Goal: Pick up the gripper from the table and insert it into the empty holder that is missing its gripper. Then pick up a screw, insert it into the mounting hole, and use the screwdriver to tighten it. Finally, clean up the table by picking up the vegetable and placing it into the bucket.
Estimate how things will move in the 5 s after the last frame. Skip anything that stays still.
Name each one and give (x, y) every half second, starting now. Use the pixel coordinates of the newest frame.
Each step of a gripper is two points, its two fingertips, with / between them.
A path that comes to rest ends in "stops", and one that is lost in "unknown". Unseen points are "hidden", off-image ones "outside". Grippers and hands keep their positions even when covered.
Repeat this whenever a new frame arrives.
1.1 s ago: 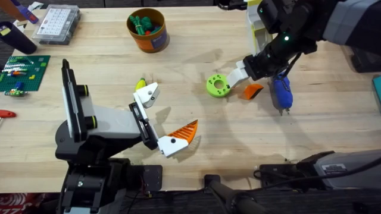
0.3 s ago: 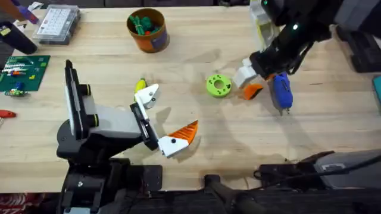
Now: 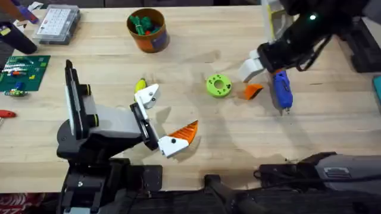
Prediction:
orange gripper finger piece: (253, 91) (253, 91) (253, 91) (253, 91) (253, 92) (252, 92) (254, 87) (258, 80) (257, 40) (254, 21) (232, 34)
robot's right gripper: (246, 80)/(271, 72) (245, 81)/(270, 76) (244, 91)/(269, 86) (243, 92)/(267, 87) (249, 92)/(265, 89) (255, 91)/(259, 90) (257, 90)/(257, 90) (263, 80)/(263, 80) (267, 40)/(267, 40) (263, 29)/(263, 29) (240, 39)/(240, 39)

